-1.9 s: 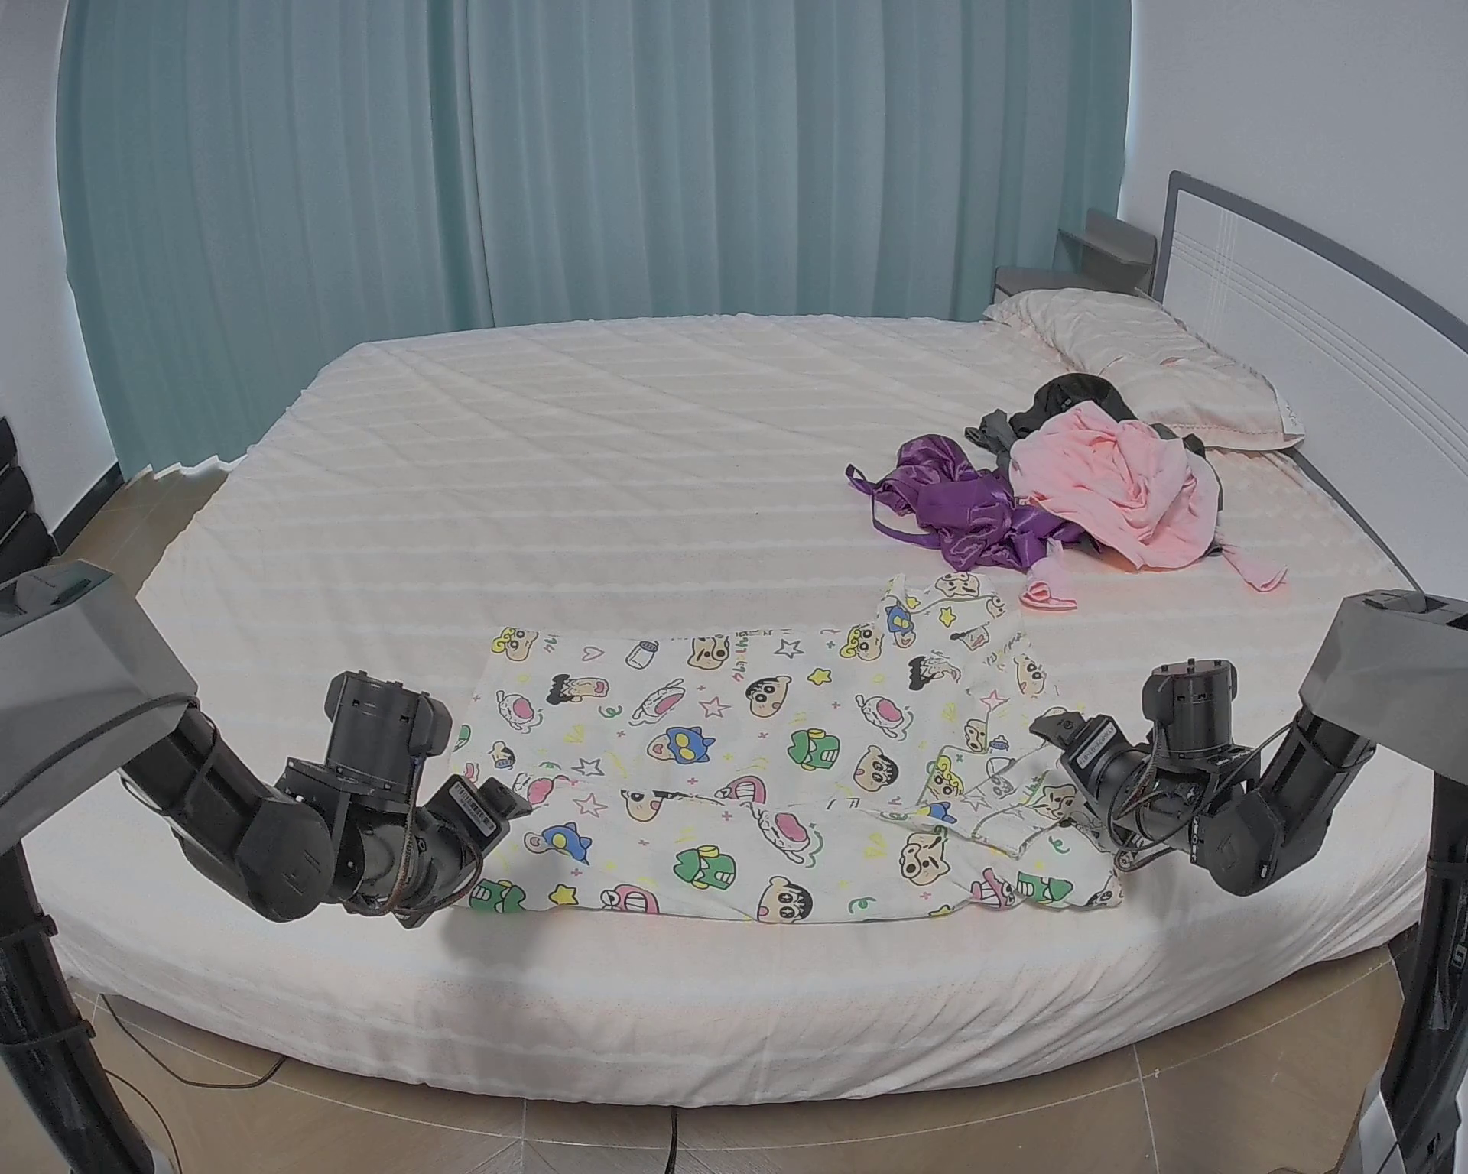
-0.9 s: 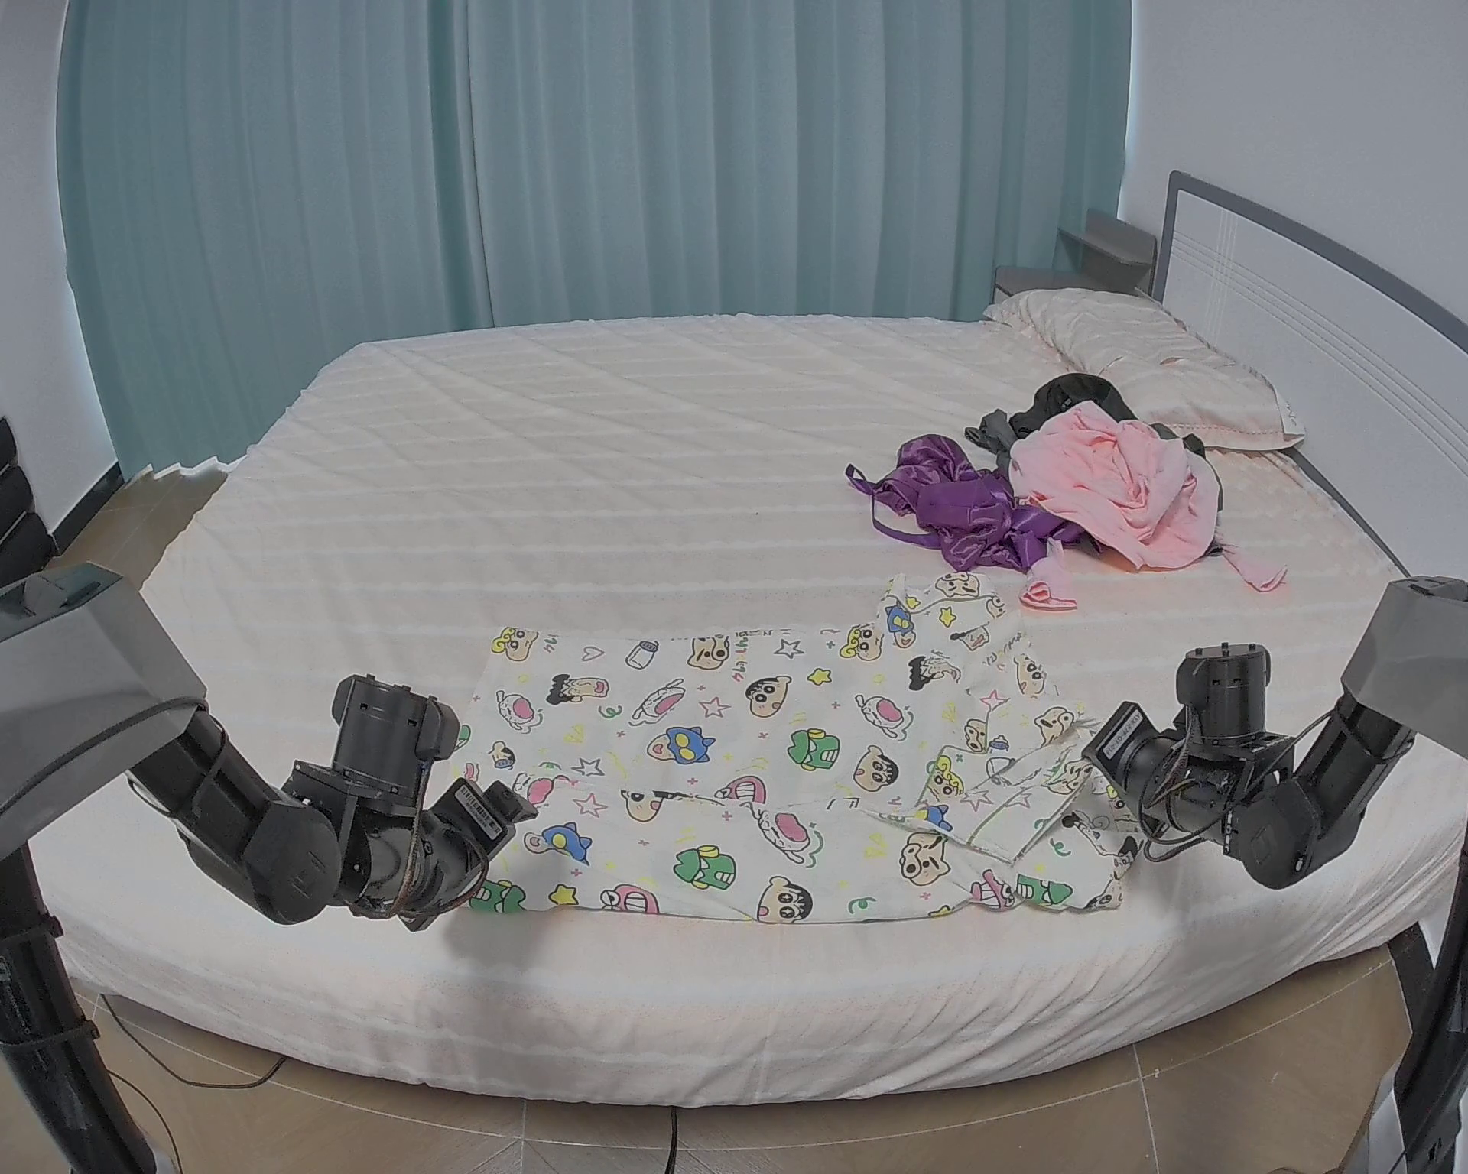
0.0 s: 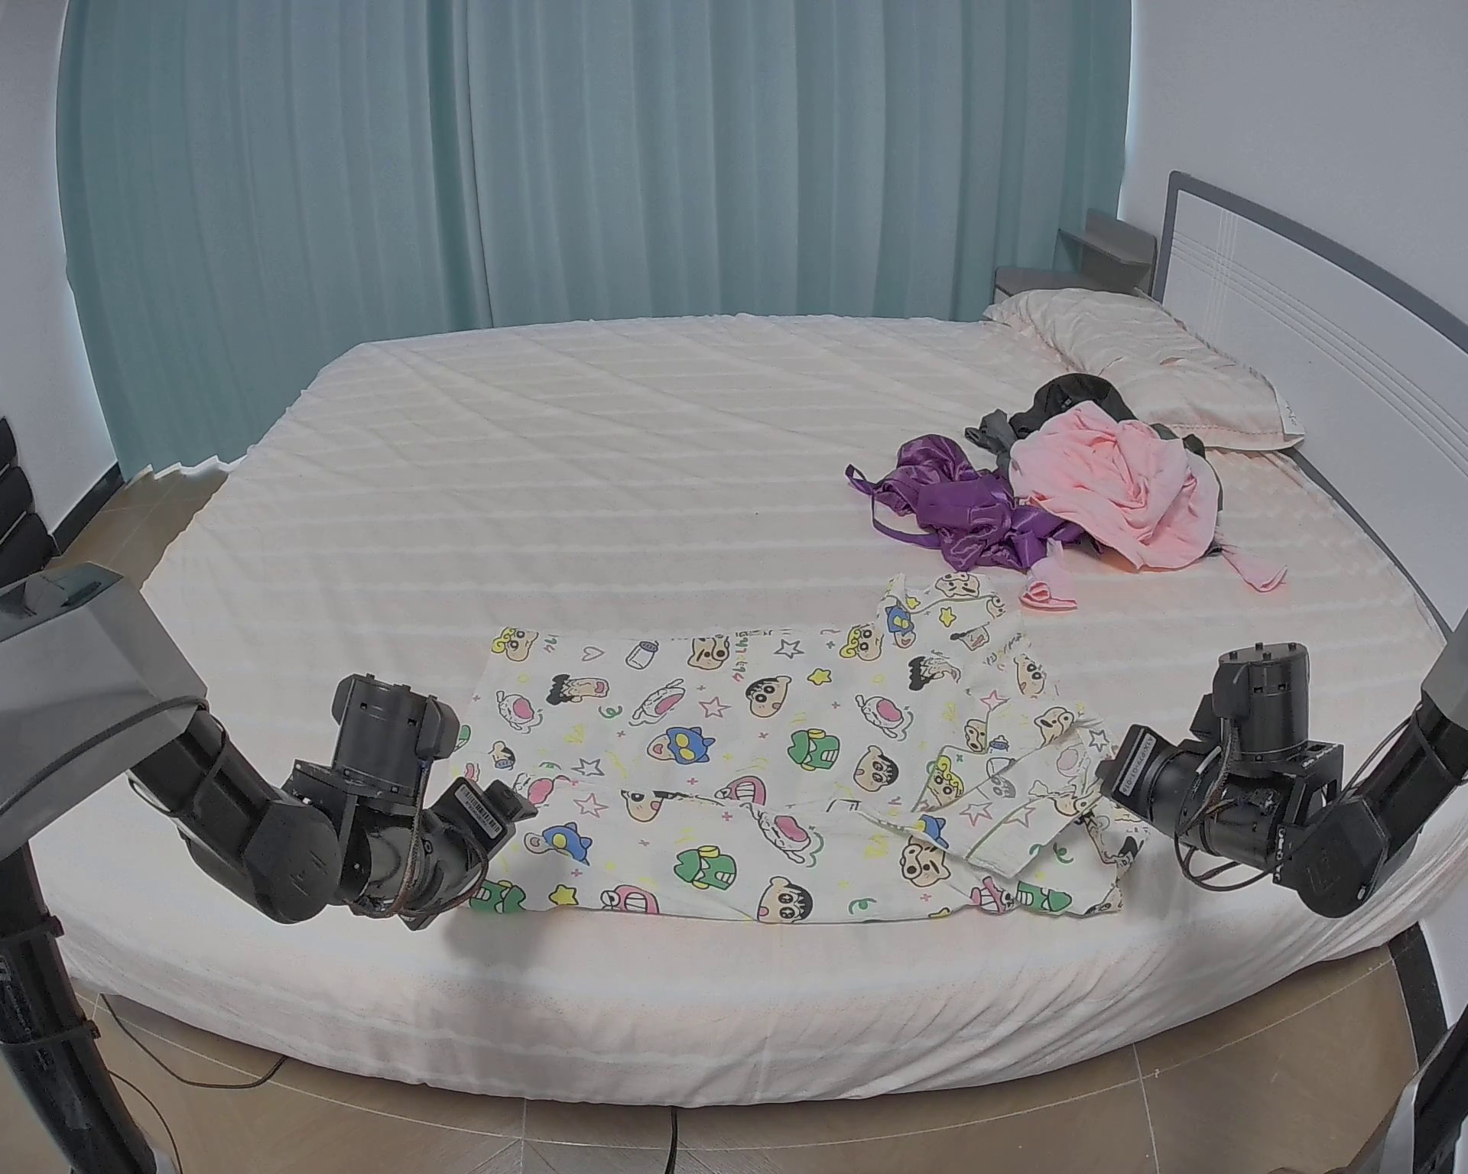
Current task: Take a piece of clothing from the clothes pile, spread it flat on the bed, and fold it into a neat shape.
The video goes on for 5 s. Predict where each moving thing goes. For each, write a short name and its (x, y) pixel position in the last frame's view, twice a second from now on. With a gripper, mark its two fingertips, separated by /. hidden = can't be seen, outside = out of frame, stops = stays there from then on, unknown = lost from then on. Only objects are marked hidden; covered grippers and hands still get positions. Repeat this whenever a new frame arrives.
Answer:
robot's right gripper: (1101, 769)/(1105, 771) (1100, 793)/(1104, 795) (1096, 849)/(1100, 851) (1056, 848)/(1128, 872) (941, 828)/(1038, 865) (775, 825)/(875, 870) (773, 778)/(867, 825) (782, 729)/(871, 779) (859, 728)/(952, 770) (1026, 785)/(1103, 811) (1090, 817)/(1146, 826)

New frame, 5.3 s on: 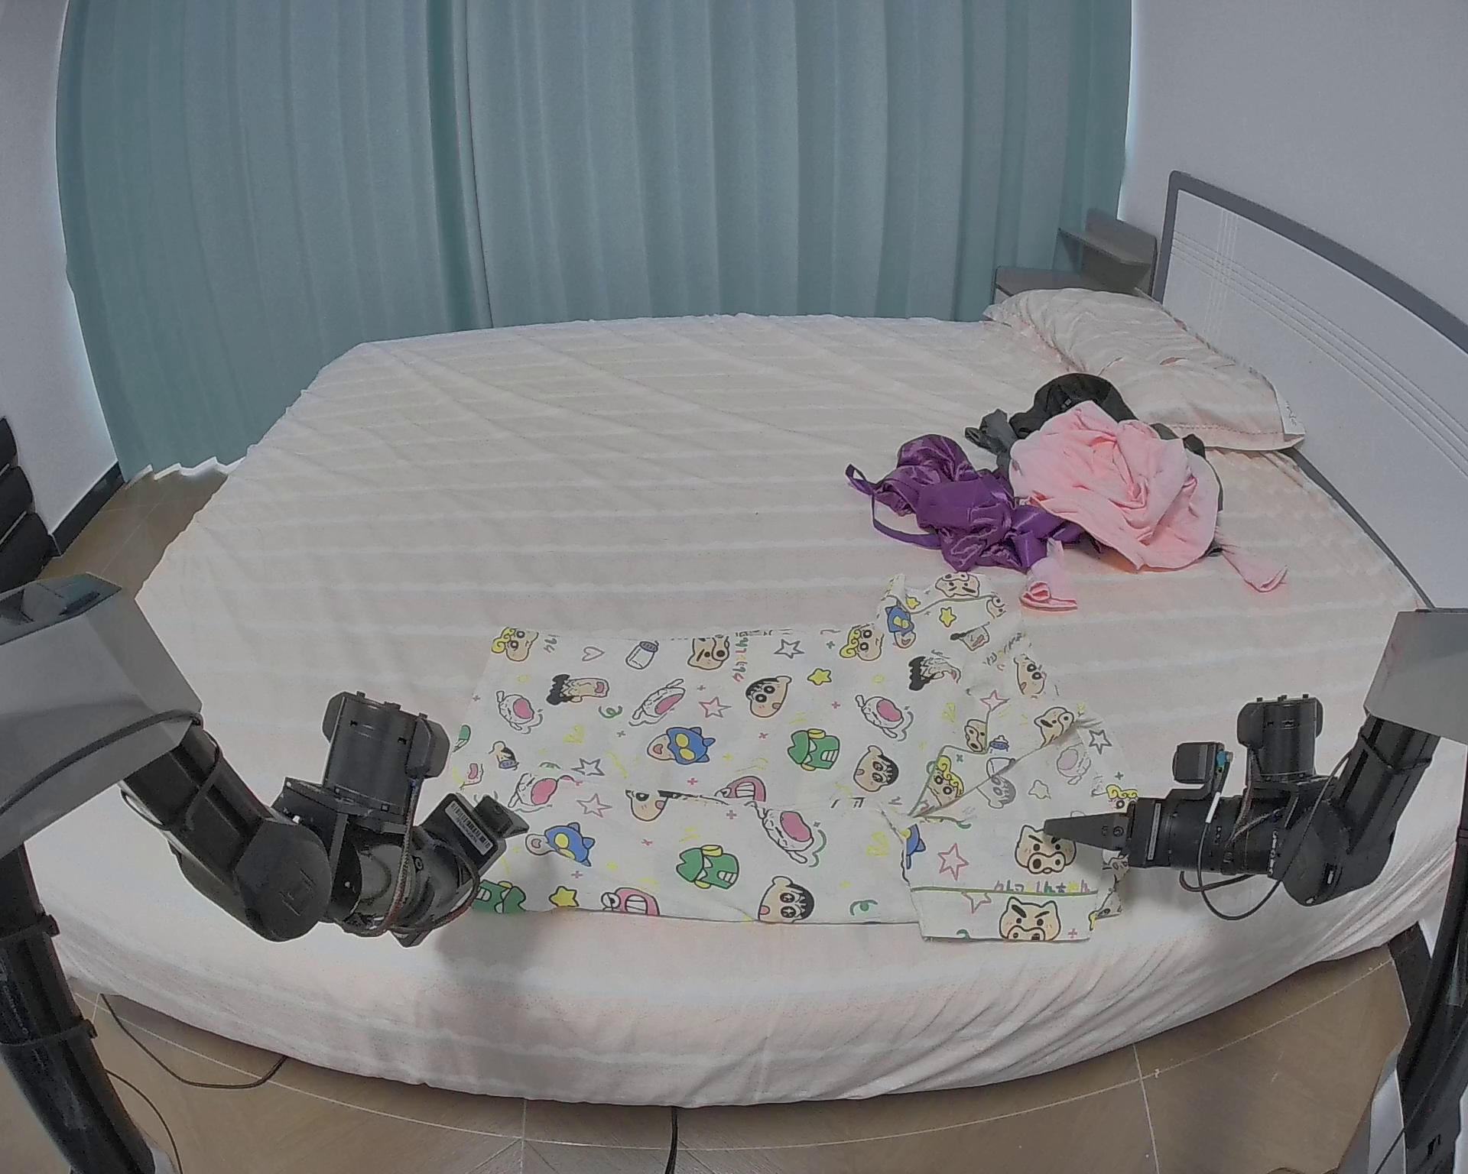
robot's left gripper: (448, 908)/(521, 829) (448, 909)/(521, 831) (446, 907)/(519, 829) (405, 851)/(483, 779) (419, 840)/(502, 796) (422, 854)/(504, 812) (451, 868)/(455, 866) (434, 893)/(438, 892) (430, 889)/(434, 888) (394, 894)/(467, 866) (381, 854)/(461, 797)
robot's right gripper: (1049, 823)/(1101, 826) (1054, 848)/(1061, 849) (1063, 771)/(1065, 772) (1061, 766)/(1063, 768) (1053, 781)/(1056, 783) (1053, 784)/(1055, 785) (1054, 783)/(1056, 784) (1058, 780)/(1061, 781) (1060, 779)/(1063, 780) (1043, 773)/(1084, 794) (1084, 683)/(1136, 718)

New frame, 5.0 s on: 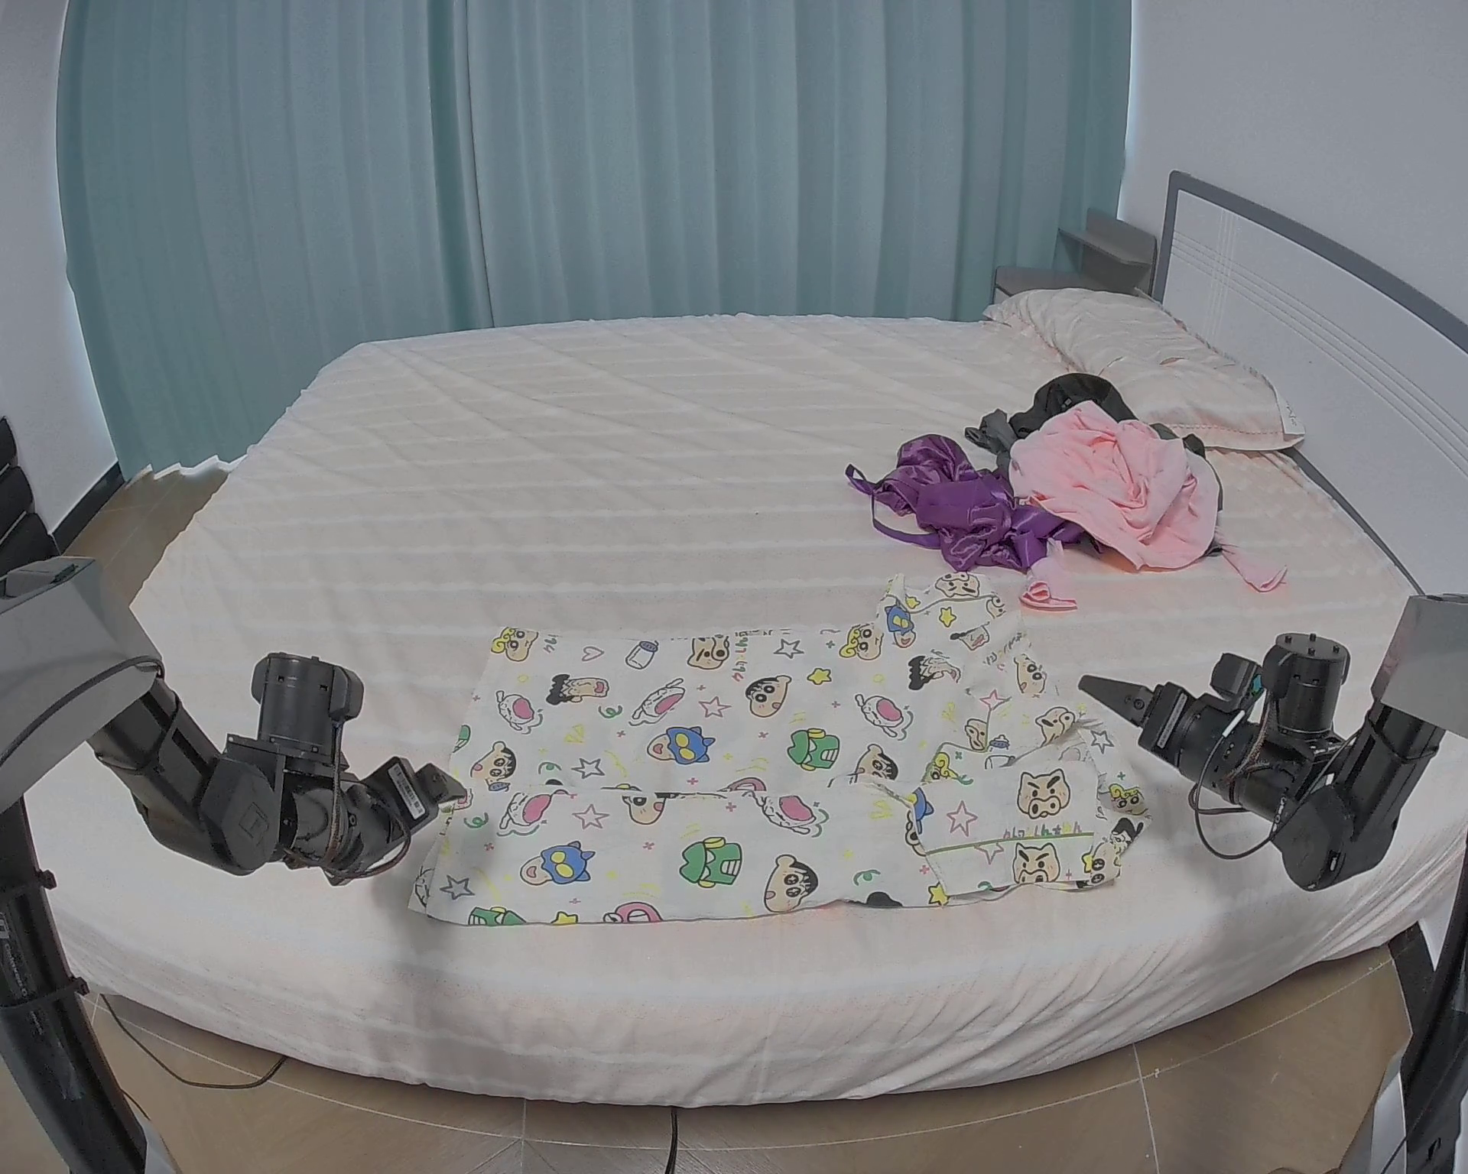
white cartoon-print shirt: (778, 768) (778, 768) (778, 768) (778, 768) (778, 768) (779, 778) (782, 823) (786, 875) (761, 878) (751, 884) (750, 885)
robot's left gripper: (381, 854)/(461, 797) (412, 819)/(477, 740) (461, 814)/(521, 730) (488, 823)/(542, 740) (465, 791)/(509, 701) (434, 769)/(482, 680) (435, 770)/(483, 680) (435, 769)/(484, 679) (438, 774)/(487, 686) (426, 772)/(489, 695) (407, 728)/(490, 687)
robot's right gripper: (1084, 683)/(1136, 718) (994, 705)/(1052, 744) (976, 748)/(1031, 794) (1021, 747)/(1071, 794) (1045, 711)/(1094, 760) (1052, 698)/(1101, 748) (1052, 697)/(1101, 747) (1051, 697)/(1100, 747) (1051, 696)/(1100, 746) (1050, 700)/(1099, 749) (1048, 708)/(1098, 755)

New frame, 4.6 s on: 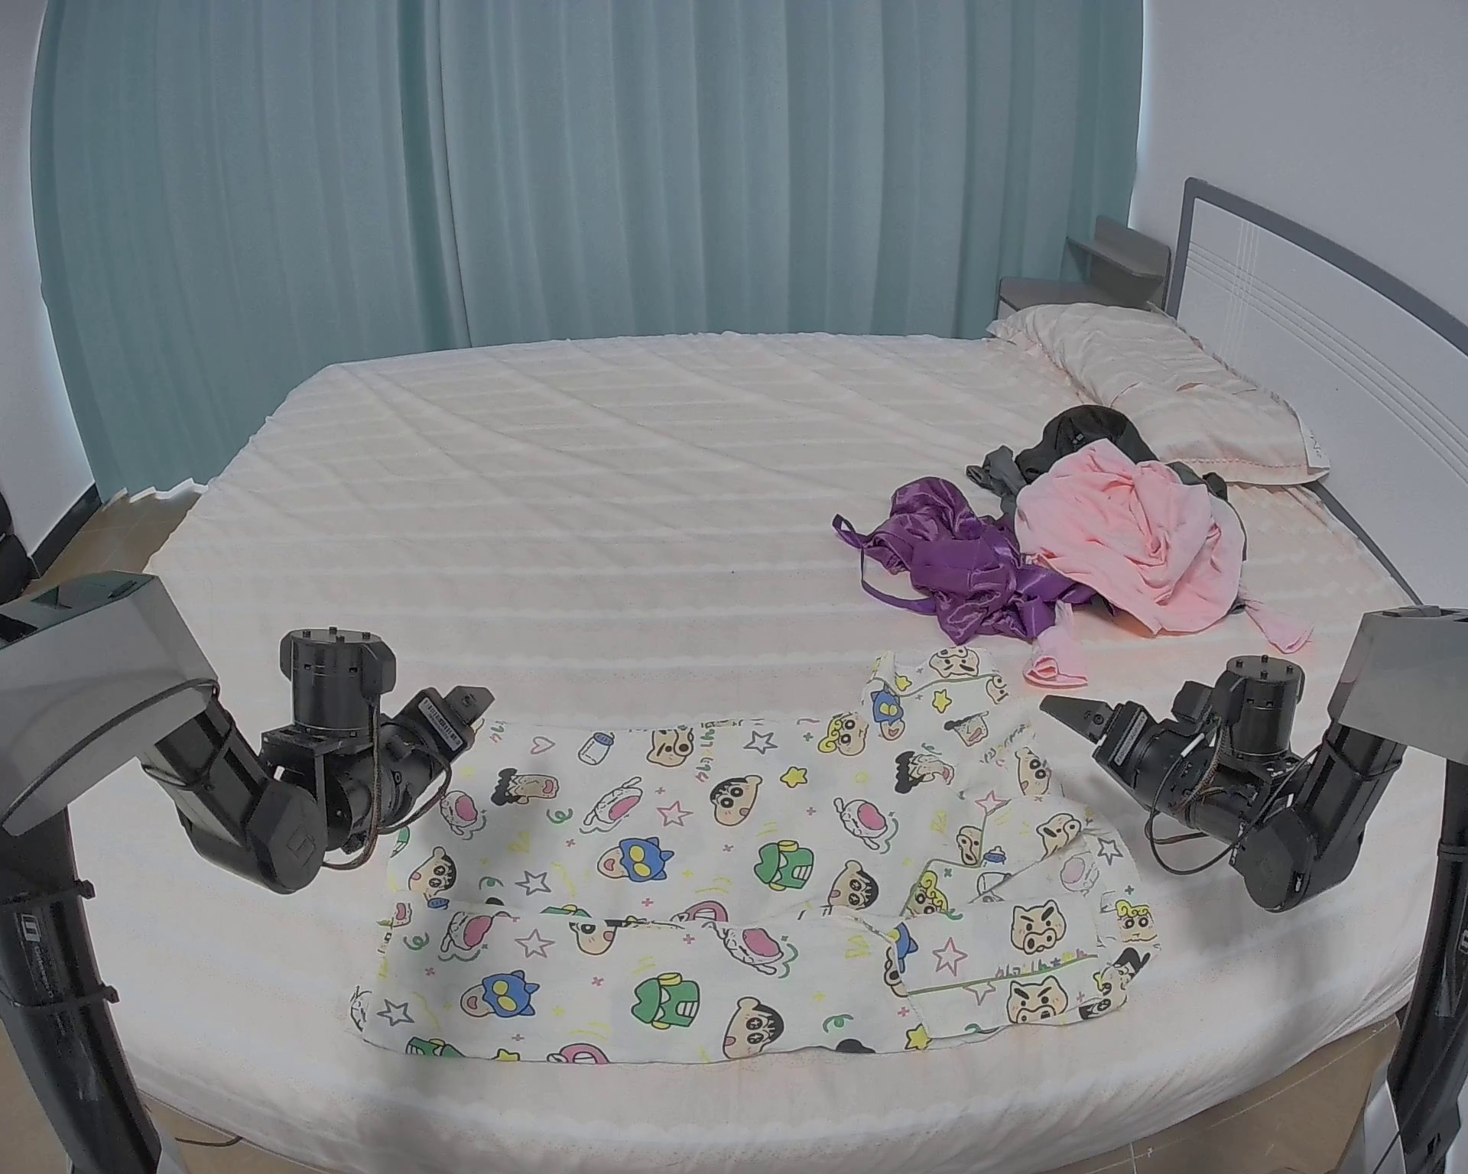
robot's left gripper: (416, 768)/(486, 700) (409, 735)/(496, 704) (427, 750)/(510, 727) (468, 737)/(472, 736) (456, 721)/(460, 720) (445, 724)/(448, 722) (441, 734)/(444, 732) (434, 731)/(438, 729) (434, 694)/(438, 693) (435, 676)/(438, 674) (431, 693)/(435, 691)
robot's right gripper: (1048, 702)/(1098, 751) (1048, 708)/(1098, 755) (1040, 716)/(1092, 762) (1035, 716)/(1087, 761) (1006, 675)/(1065, 724) (961, 698)/(1033, 727) (942, 715)/(976, 725) (976, 713)/(979, 714) (991, 677)/(994, 679) (995, 652)/(998, 654) (1006, 664)/(1008, 666)

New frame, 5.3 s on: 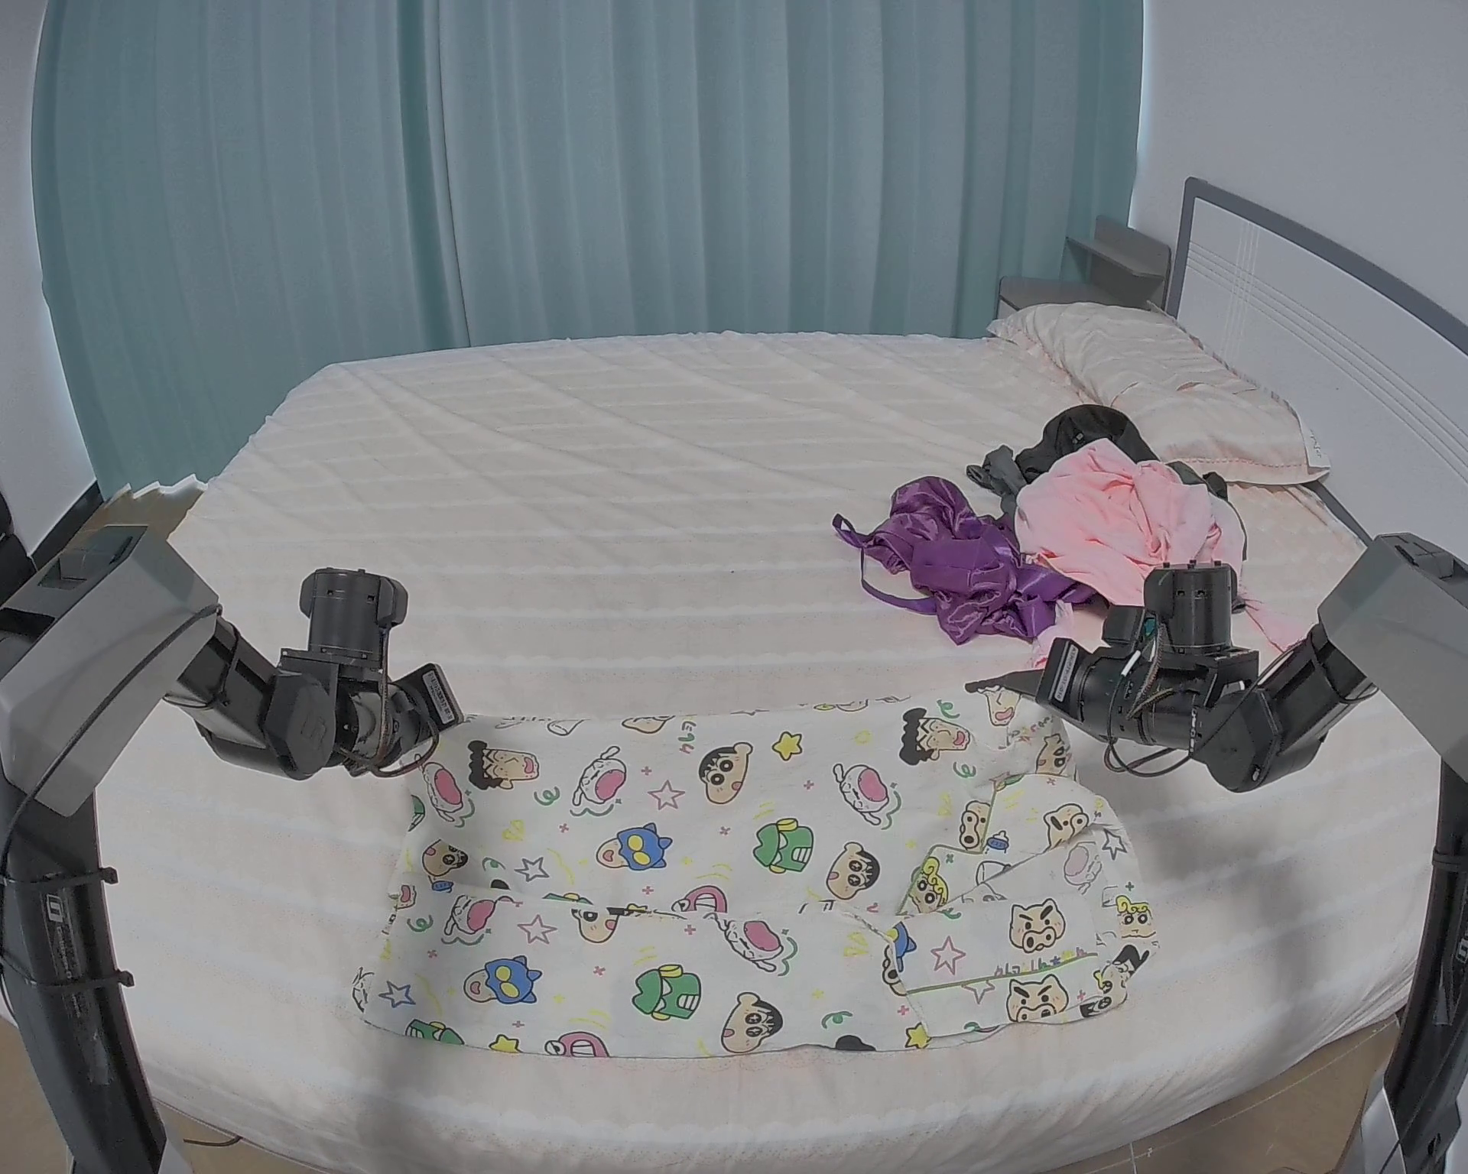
white cartoon-print shirt: (752, 878) (752, 906) (752, 910) (751, 915) stops
robot's left gripper: (423, 721)/(427, 719) (408, 763)/(412, 761) (417, 858)/(422, 856) (378, 873)/(464, 824) (391, 873)/(456, 794) (398, 881)/(465, 802) (399, 882)/(466, 804) (402, 884)/(470, 807) stops
robot's right gripper: (1012, 681)/(1014, 682) (1027, 753)/(1030, 754) (1032, 845)/(1035, 846) (1026, 822)/(1085, 862) (1012, 818)/(1067, 863) (1015, 833)/(1075, 877) (1008, 824)/(1057, 859) (1043, 856)/(1046, 858) (1065, 871)/(1068, 872) (1056, 810)/(1121, 848) (981, 705)/(1046, 763)

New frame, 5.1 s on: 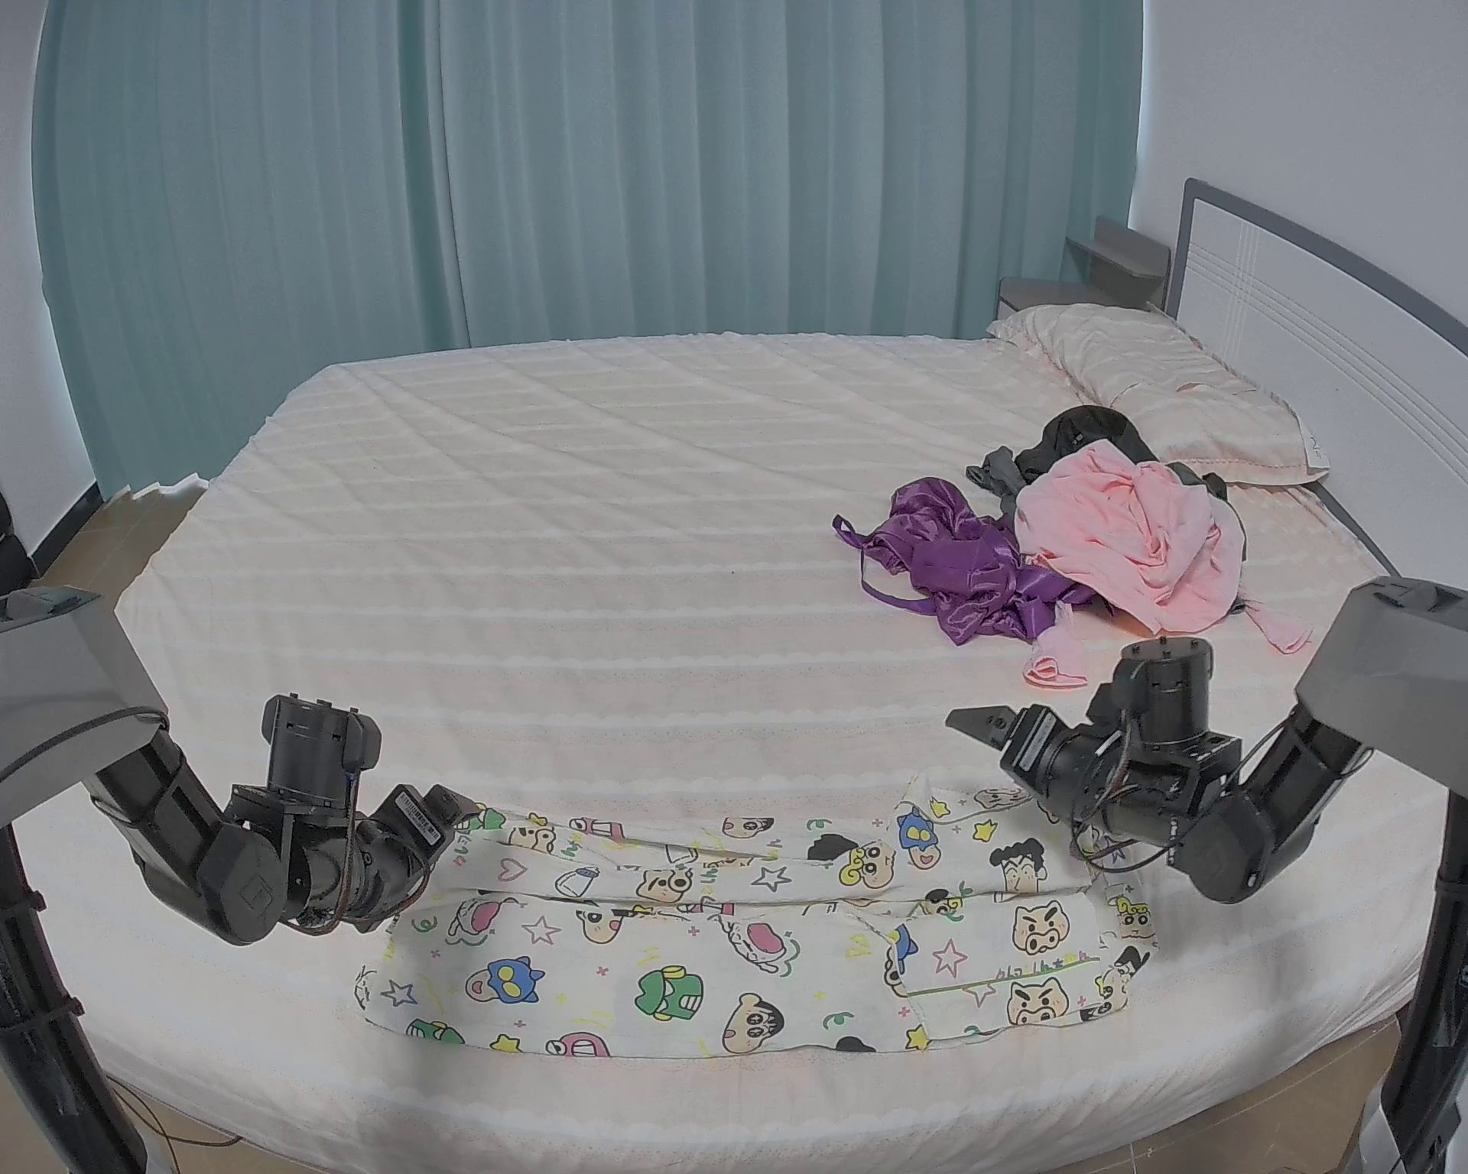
robot's left gripper: (405, 890)/(474, 814) (407, 894)/(476, 817) (393, 867)/(462, 791) (363, 843)/(452, 797) (386, 857)/(475, 823) (394, 859)/(478, 829) (426, 846)/(430, 844) (420, 825)/(424, 823) (419, 820)/(423, 818) (428, 744)/(431, 742) (438, 680)/(442, 678)
robot's right gripper: (956, 717)/(1022, 774) (973, 761)/(1039, 819) (1034, 743)/(1095, 810) (1043, 777)/(1102, 841) (1036, 785)/(1096, 847) (1031, 786)/(1092, 848) (1032, 774)/(1095, 835) (962, 792)/(1049, 830) (935, 845)/(1026, 865) (932, 843)/(1019, 873) (929, 839)/(1016, 872)

